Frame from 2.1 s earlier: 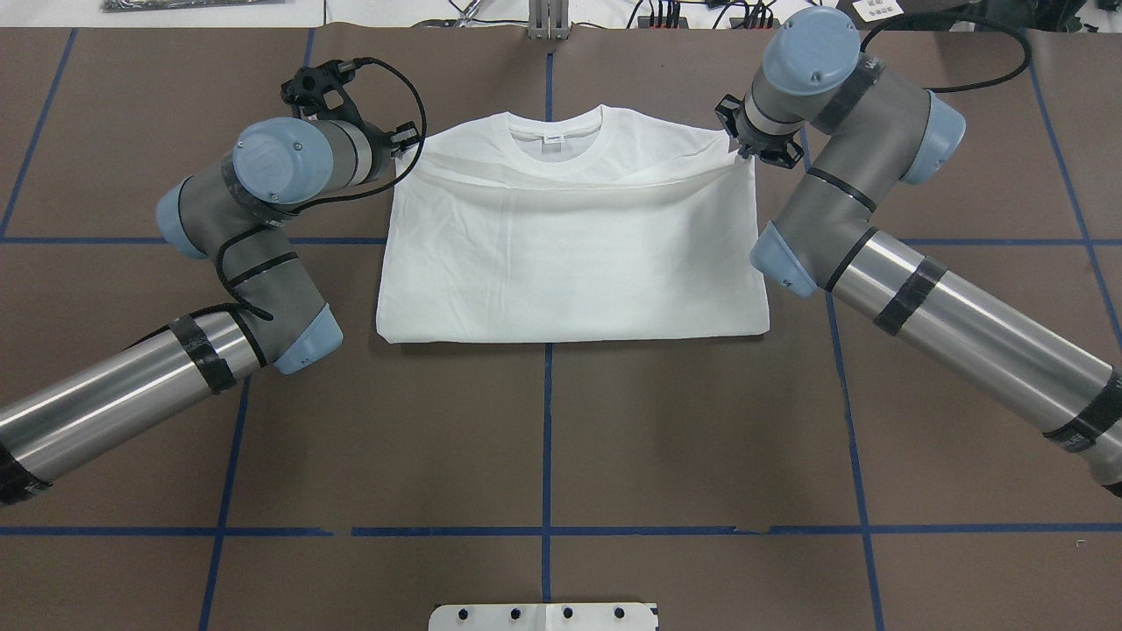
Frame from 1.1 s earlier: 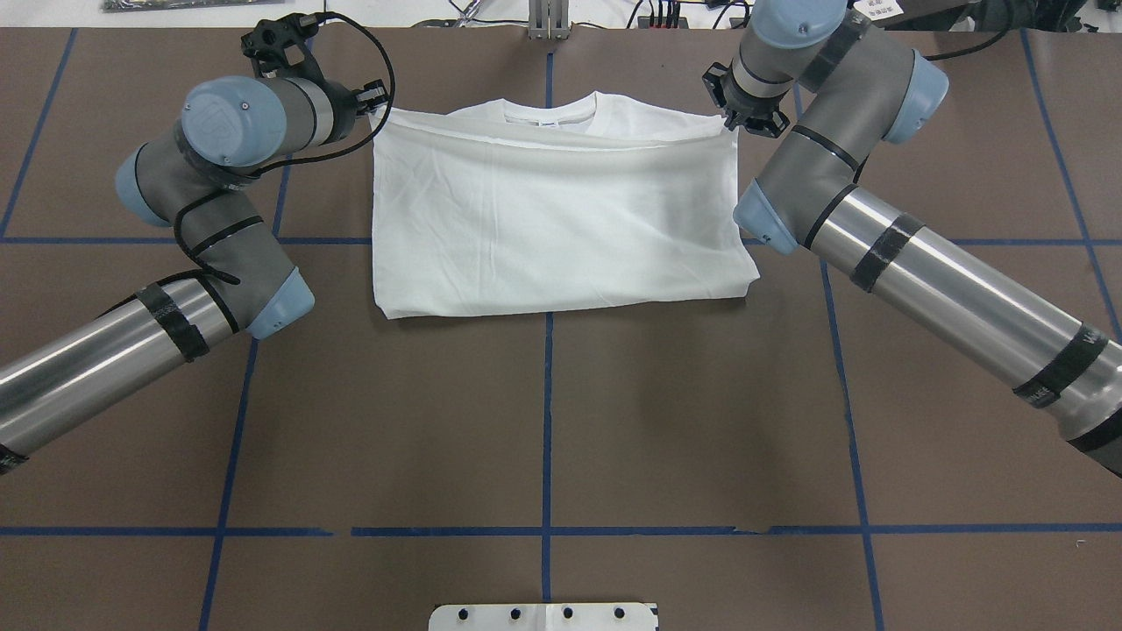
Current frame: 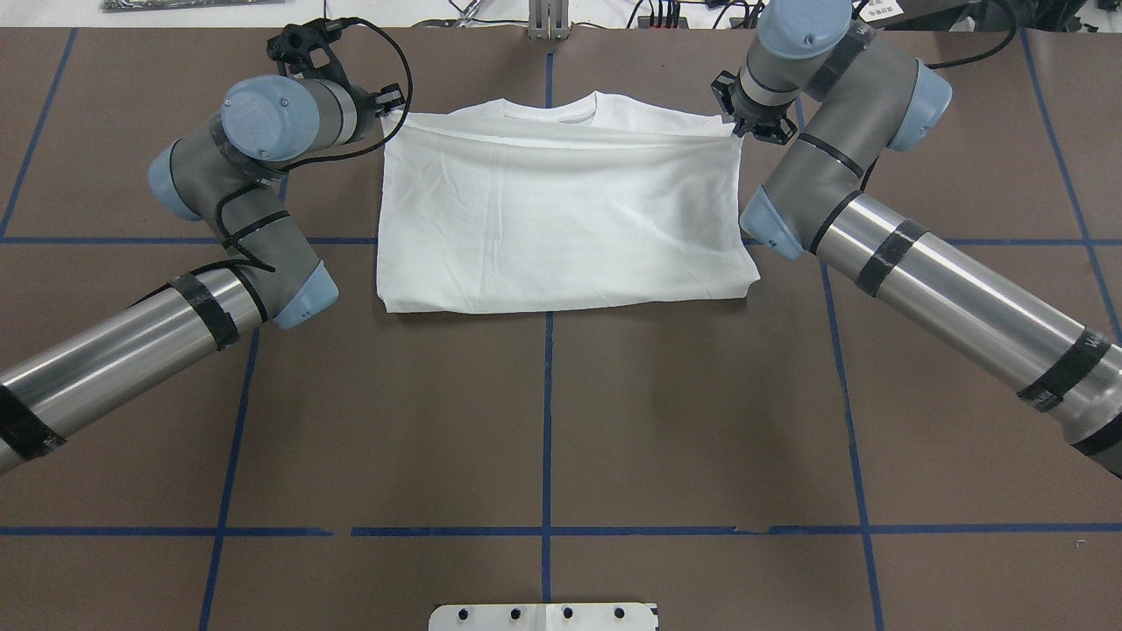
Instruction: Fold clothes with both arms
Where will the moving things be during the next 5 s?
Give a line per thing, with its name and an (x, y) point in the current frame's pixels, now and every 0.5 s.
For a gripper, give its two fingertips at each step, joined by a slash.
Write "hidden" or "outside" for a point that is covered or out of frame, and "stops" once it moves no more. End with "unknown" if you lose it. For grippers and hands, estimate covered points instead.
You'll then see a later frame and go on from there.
white T-shirt: (561, 205) (561, 205) (556, 205) (556, 205) (556, 205) (556, 205) (556, 205) (556, 205) (604, 250) (654, 308) (692, 391)
robot's left gripper: (383, 107)/(384, 107) (383, 111)/(383, 111) (373, 117)/(375, 116) (361, 114)/(378, 108) (353, 106)/(375, 97) (349, 105)/(371, 97) (347, 106)/(369, 98) (343, 108)/(366, 100) (345, 107)/(367, 99) (362, 119)/(384, 111) (396, 168)/(421, 156)
robot's right gripper: (740, 130)/(742, 131) (739, 129)/(742, 131) (718, 110)/(749, 135) (717, 129)/(752, 159) (724, 217)/(760, 248) (729, 245)/(767, 278) (725, 258)/(760, 288) (738, 277)/(739, 278) (755, 302)/(756, 303) (805, 465)/(807, 466) (791, 599)/(793, 600)

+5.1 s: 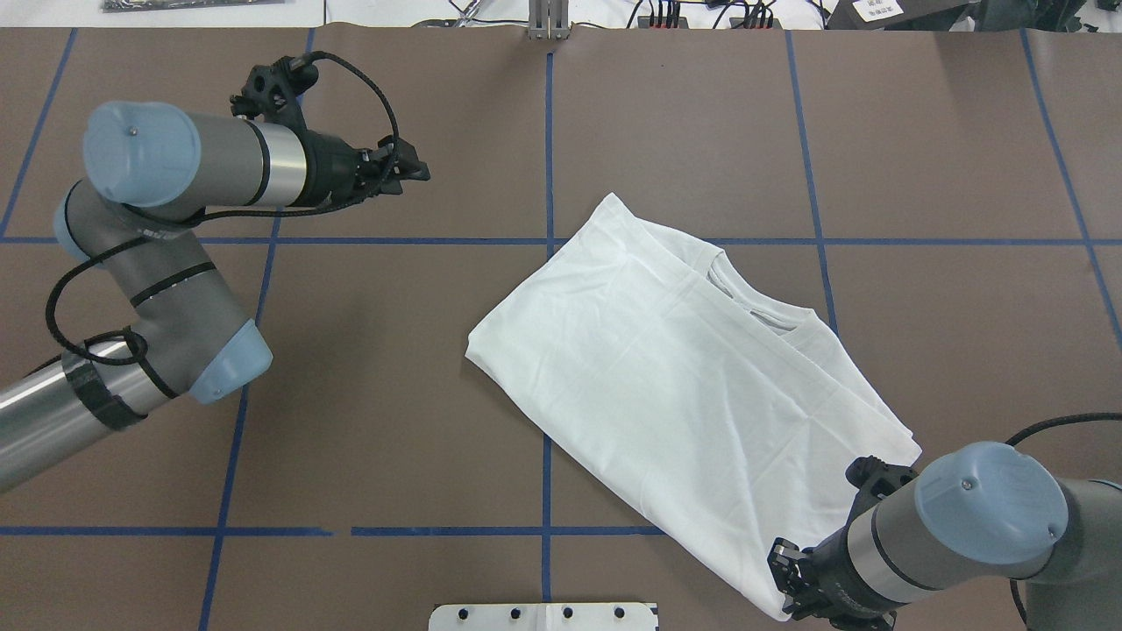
white T-shirt: (696, 401) (696, 401) (696, 401) (696, 401) (696, 401) (696, 401) (676, 389) (629, 360) (580, 311) (561, 280) (559, 279)
robot's left gripper: (401, 182)/(426, 169) (417, 275)/(444, 259) (429, 349)/(461, 330) (447, 375)/(481, 356) (456, 369)/(487, 352) (468, 363)/(497, 347) (475, 343)/(479, 341) (441, 247)/(442, 247) (442, 144)/(442, 144) (448, 117)/(449, 117) (445, 117)/(458, 111)
robot's right gripper: (788, 601)/(795, 605) (753, 521)/(802, 561) (749, 365)/(803, 420) (754, 329)/(807, 381) (753, 335)/(806, 386) (752, 337)/(805, 388) (748, 339)/(801, 389) (748, 339)/(801, 388) (733, 322)/(784, 372) (697, 328)/(748, 375) (680, 365)/(731, 410)

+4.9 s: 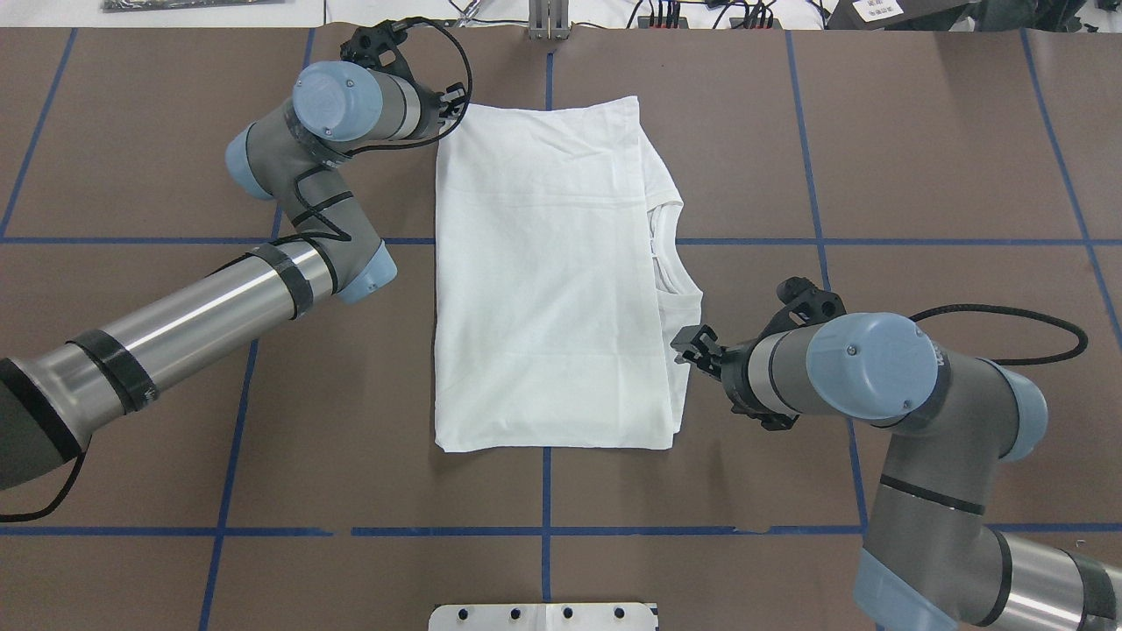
robot's left gripper: (447, 116)/(454, 113) (442, 119)/(463, 108) (441, 120)/(463, 110) (438, 123)/(460, 113) (428, 130)/(450, 120) (420, 135)/(442, 125) (436, 236)/(457, 224) (393, 374)/(417, 360) (430, 449)/(458, 434) (442, 456)/(471, 442) (426, 455)/(454, 441)
robot's right gripper: (682, 358)/(734, 403) (669, 399)/(720, 442) (656, 413)/(708, 456) (647, 412)/(693, 452) (660, 422)/(676, 437) (662, 423)/(665, 425) (663, 434)/(665, 436) stops

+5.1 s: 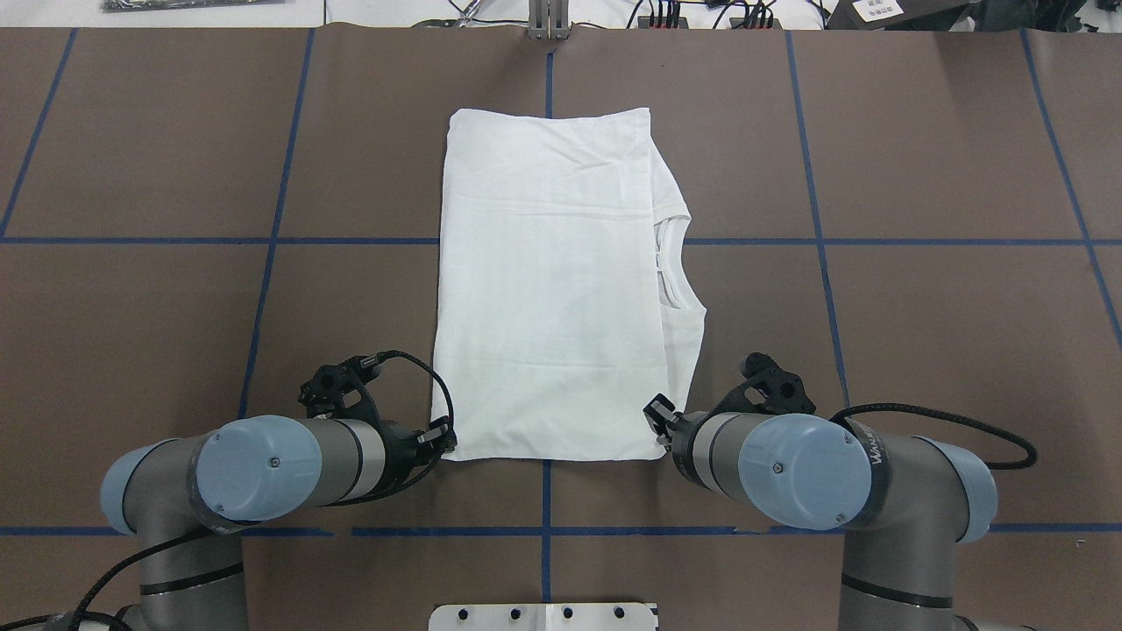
white T-shirt: (561, 287) (561, 287) (561, 312) (559, 357) (557, 323) (554, 290) (552, 275) (550, 270) stops
robot's left gripper: (425, 454)/(453, 441) (438, 448)/(440, 447) (447, 470)/(448, 469) (426, 503)/(427, 502) (448, 378)/(450, 377) (430, 263)/(432, 263) (432, 206)/(434, 205) (429, 190)/(430, 189) (384, 146)/(406, 139) (322, 152)/(345, 149) (152, 129)/(175, 135)
robot's right gripper: (665, 437)/(667, 439) (665, 437)/(667, 439) (669, 448)/(671, 451) (694, 482)/(696, 485) (661, 388)/(663, 391) (653, 274)/(655, 276) (641, 213)/(643, 215) (633, 186)/(636, 189) (672, 137)/(707, 162) (770, 140)/(826, 165) (963, 156)/(1027, 169)

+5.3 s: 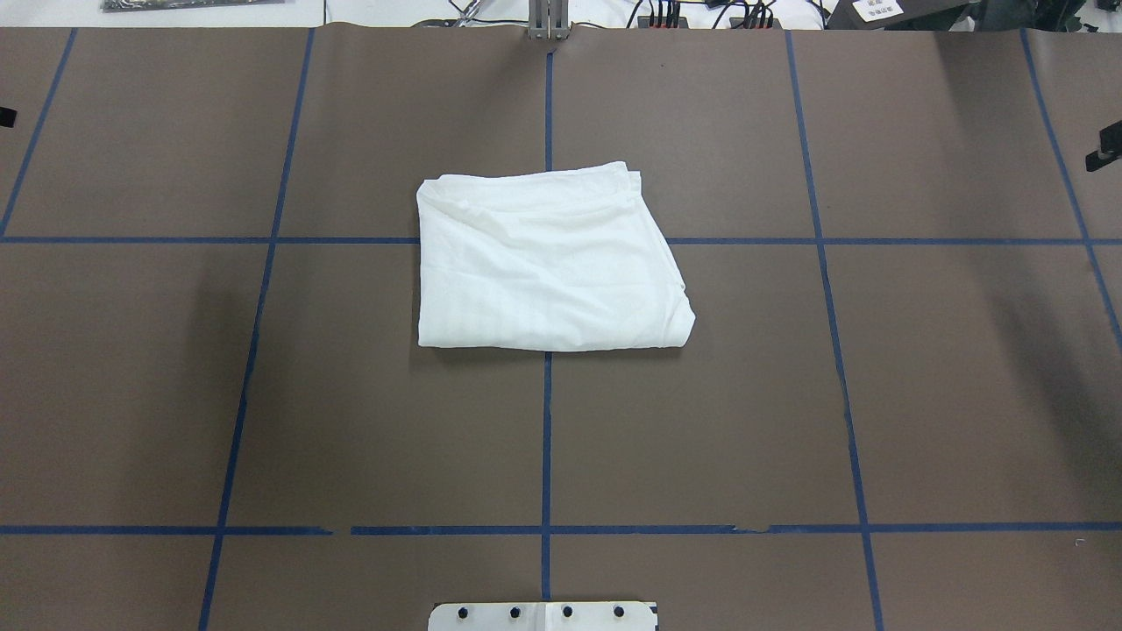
robot's left gripper: outside/(15, 119) outside outside outside outside outside outside outside outside outside outside
robot's right gripper: (1090, 165)/outside outside outside outside outside outside outside outside outside outside outside

